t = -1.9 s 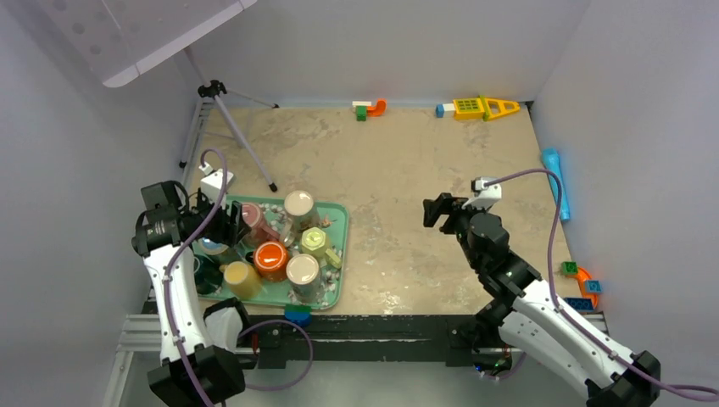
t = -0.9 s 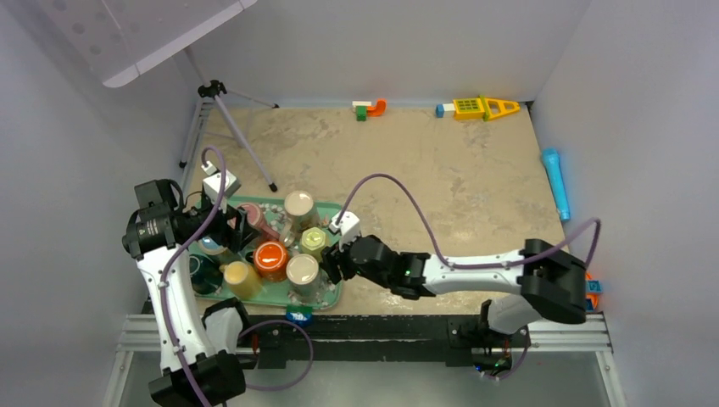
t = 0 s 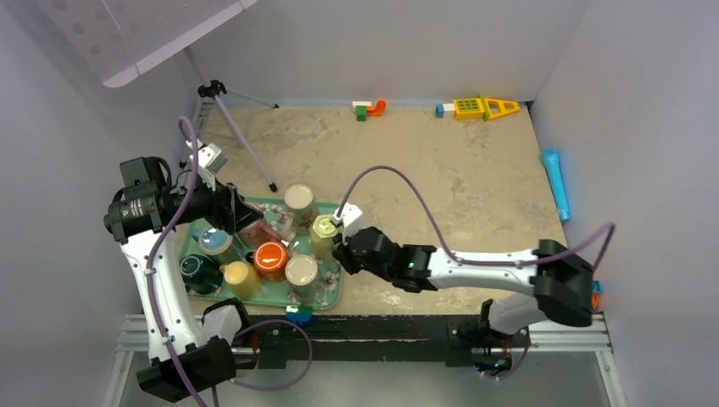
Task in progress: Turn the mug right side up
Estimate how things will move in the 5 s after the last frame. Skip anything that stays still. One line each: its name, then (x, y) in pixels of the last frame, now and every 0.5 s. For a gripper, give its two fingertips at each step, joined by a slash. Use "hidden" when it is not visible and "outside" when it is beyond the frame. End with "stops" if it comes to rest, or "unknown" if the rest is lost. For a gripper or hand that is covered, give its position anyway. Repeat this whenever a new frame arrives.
light green mug: (325, 235) (339, 169) (334, 154) (346, 128) (344, 157) (345, 167) stops
cream mug with red pattern: (301, 206) (301, 206) (301, 206) (301, 206) (301, 206) (301, 206) (301, 206) hidden (303, 207) (310, 207) (316, 195)
robot's left gripper: (245, 198)/(263, 212) (288, 175)/(297, 188) (320, 158)/(323, 161) (340, 136)/(341, 136) (355, 159)/(356, 161) (344, 177)/(347, 183) (330, 132)/(346, 156) (248, 185)/(272, 203) (272, 216)/(286, 229) (287, 220)/(295, 228) (294, 222)/(298, 225)
robot's right gripper: (335, 251)/(338, 248) (356, 175)/(360, 173) (333, 181)/(335, 178) (339, 169)/(362, 162) (391, 195)/(420, 200) (402, 193)/(432, 199) (365, 212)/(397, 205) (285, 215)/(313, 201) (321, 217)/(352, 208) (359, 207)/(391, 205) (361, 205)/(393, 202)

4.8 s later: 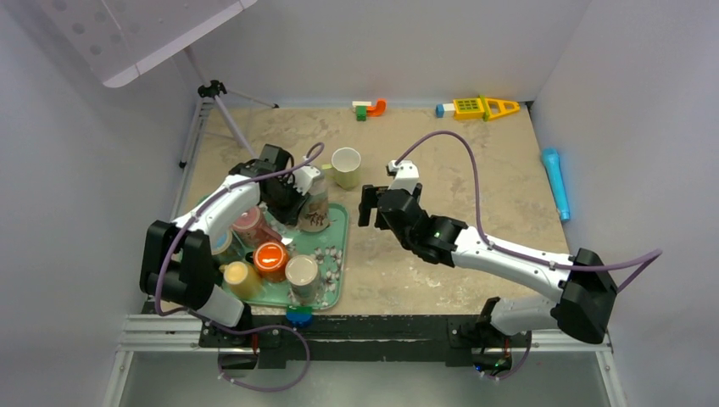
cream mug with red pattern: (312, 206) (323, 171) (336, 154) (360, 146) (392, 120) (393, 133) (392, 148) stops
beige mug with teal pattern: (303, 277) (303, 277) (303, 277) (303, 277) (303, 277) (303, 277) (303, 277) (305, 278) (311, 267) (316, 258) (316, 260)
robot's left gripper: (292, 220)/(296, 224) (308, 204)/(312, 207) (324, 187)/(326, 190) (334, 187)/(336, 192) (295, 185)/(314, 208) (281, 229)/(293, 256) (286, 236)/(296, 266) (297, 255)/(300, 288) (303, 242)/(305, 271) (312, 231)/(312, 258) (309, 225)/(308, 260)
robot's right gripper: (361, 205)/(393, 203) (354, 194)/(383, 189) (350, 183)/(367, 170) (347, 176)/(348, 175) (388, 135)/(392, 135) (397, 171)/(401, 170) (381, 159)/(399, 153) (391, 124)/(417, 118) (397, 152)/(422, 146) (383, 179)/(406, 173) (328, 200)/(349, 194)

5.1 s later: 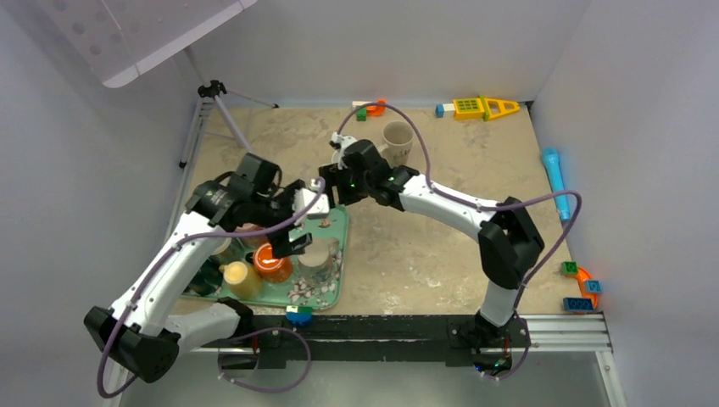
beige mug with teal pattern: (316, 260) (316, 260) (316, 261) (312, 263) (320, 263) (334, 240) (358, 217) (358, 218) (339, 200) (305, 163) (291, 157)
robot's left gripper: (300, 215)/(305, 251) (280, 202)/(298, 231) (279, 204)/(298, 233) (280, 205)/(299, 234) (280, 205)/(299, 234) (270, 180)/(293, 211) (308, 183)/(314, 215) (338, 194)/(333, 233) (339, 216)/(339, 218) (298, 152)/(299, 153) (300, 156)/(302, 157)
robot's right gripper: (318, 203)/(339, 196) (325, 221)/(350, 218) (323, 240)/(347, 250) (306, 240)/(324, 252) (301, 246)/(302, 247) (309, 225)/(310, 224) (345, 228)/(345, 225) (347, 235)/(347, 232) (349, 229)/(353, 205) (350, 196)/(375, 172) (357, 201)/(383, 177)

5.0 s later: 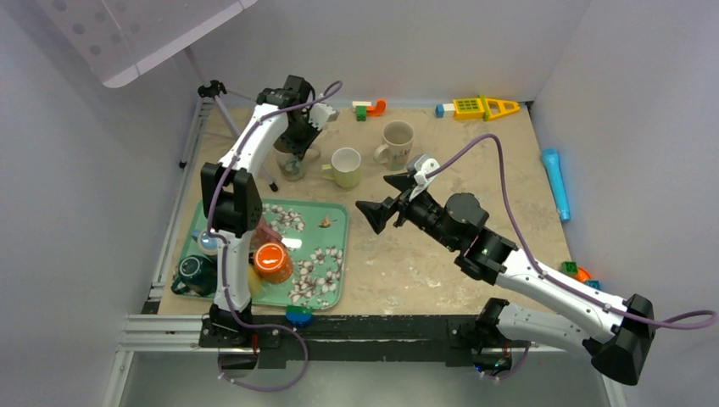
orange mug: (272, 261) (272, 261) (273, 263) (276, 265) (279, 266) (279, 266) (291, 268) (303, 270) (310, 270) (319, 263) (328, 203)
robot's left gripper: (300, 157)/(302, 158) (291, 139)/(312, 159) (265, 223)/(278, 245) (264, 243)/(278, 258) (300, 244)/(309, 260) (253, 240)/(256, 257) (263, 244)/(264, 262) (282, 248)/(283, 266) (291, 247)/(291, 267) (296, 262)/(296, 265) (307, 215)/(308, 218)
robot's right gripper: (357, 201)/(383, 177) (350, 206)/(375, 183) (353, 207)/(379, 185) (360, 210)/(387, 187) stops

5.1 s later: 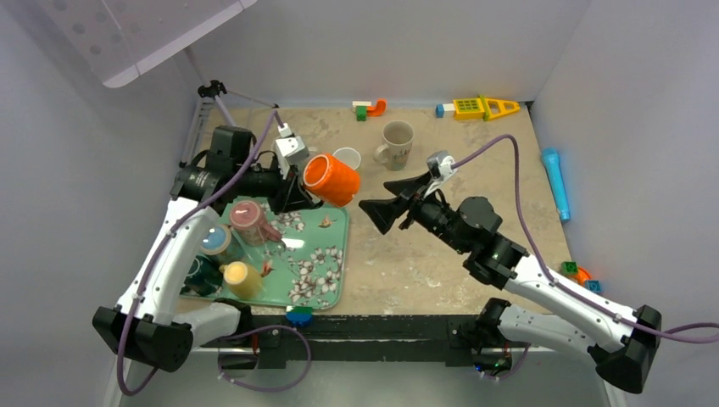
orange mug: (331, 180) (340, 177) (387, 144) (424, 205) (416, 198) stops
pink mug: (250, 223) (250, 223) (250, 223) (250, 223) (253, 223) (260, 219) (267, 216) (301, 219) (306, 220) (305, 219) (303, 210)
robot's left gripper: (313, 201)/(315, 204) (325, 201)/(326, 204) (295, 184)/(313, 212) (265, 214)/(278, 238) (269, 216)/(267, 246) (273, 216)/(269, 238) (290, 208)/(291, 214) (318, 187)/(319, 193) stops
robot's right gripper: (360, 201)/(383, 183) (343, 194)/(346, 187) (379, 159)/(380, 159) (413, 214)/(414, 214) (403, 199)/(416, 194) (406, 190)/(421, 185) (408, 184)/(436, 176) (358, 203)/(373, 174) (336, 232)/(338, 200) (342, 241)/(342, 200) (323, 221)/(323, 220)

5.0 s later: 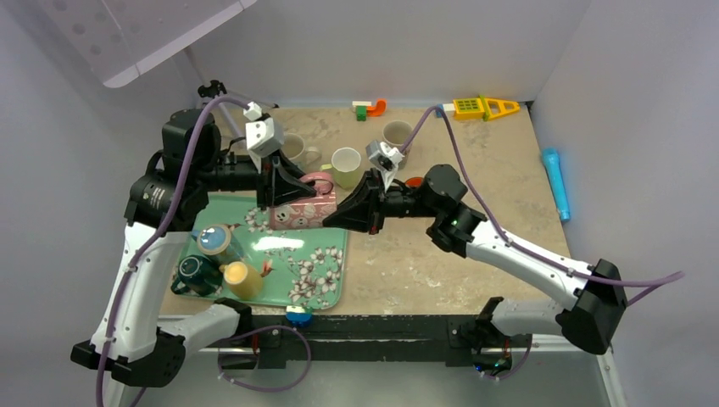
pink mug: (303, 209) (349, 198) (376, 207) stops
blue mug: (219, 244) (219, 244) (219, 244) (219, 244) (219, 244) (219, 244) (219, 244) (219, 244) (230, 245) (260, 242) (283, 241)
robot's left gripper: (317, 183)/(318, 189) (271, 177)/(291, 209) (233, 205)/(251, 233) (215, 210)/(235, 235) (184, 216)/(209, 232) (188, 212)/(213, 215) (175, 217)/(202, 222) (176, 208)/(190, 229) (197, 229)/(199, 252) (240, 220)/(240, 244) (263, 231)/(263, 248)
robot's right gripper: (323, 219)/(323, 219) (347, 206)/(348, 205) (371, 215)/(372, 214) (361, 213)/(379, 201) (361, 207)/(379, 194) (364, 213)/(382, 201) (365, 216)/(382, 204) (365, 217)/(382, 204) (367, 220)/(384, 208) stops

